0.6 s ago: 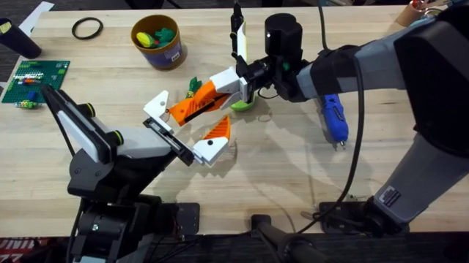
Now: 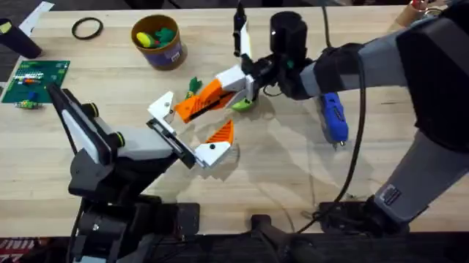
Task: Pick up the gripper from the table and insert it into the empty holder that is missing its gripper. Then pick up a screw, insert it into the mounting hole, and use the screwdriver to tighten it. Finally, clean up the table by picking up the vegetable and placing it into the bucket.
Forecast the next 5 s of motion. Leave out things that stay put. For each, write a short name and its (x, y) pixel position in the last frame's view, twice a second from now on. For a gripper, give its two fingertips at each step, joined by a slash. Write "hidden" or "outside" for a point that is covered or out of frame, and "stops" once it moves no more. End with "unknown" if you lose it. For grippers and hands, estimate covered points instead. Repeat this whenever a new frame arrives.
orange gripper finger piece: (198, 105) (224, 89) (244, 82) (239, 109) (237, 127) (232, 136) (221, 135) (216, 130) (213, 129) (212, 127) (209, 124)
left gripper: (172, 92)/(232, 119) (181, 95)/(237, 128) (190, 99)/(242, 138) (201, 106)/(248, 157) (207, 109)/(250, 166) (207, 109)/(250, 166) (206, 109)/(250, 166) (204, 108)/(249, 164) stops
right gripper: (199, 99)/(203, 107) (229, 82)/(232, 91) (252, 75)/(254, 84) (247, 102)/(249, 110) (244, 120)/(246, 127) (238, 130)/(240, 137) (227, 128)/(229, 136) (222, 122)/(224, 130) (217, 122)/(220, 130) (216, 120)/(219, 128) (214, 116)/(217, 125)

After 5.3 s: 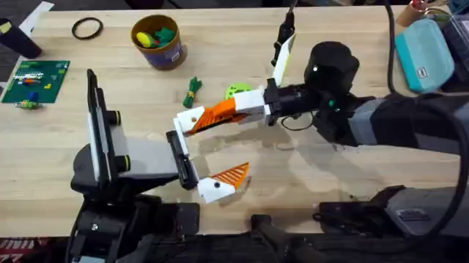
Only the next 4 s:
left gripper: (204, 107)/(248, 162) (203, 106)/(248, 160) (202, 105)/(247, 158) (210, 110)/(248, 160) (221, 116)/(249, 162) (232, 123)/(250, 165) stops
right gripper: (212, 112)/(215, 121) (209, 111)/(212, 120) (206, 110)/(210, 119) (205, 108)/(211, 119) (204, 106)/(212, 119) (203, 104)/(213, 118) (202, 101)/(213, 114) (205, 72)/(223, 88) (226, 49)/(246, 53)

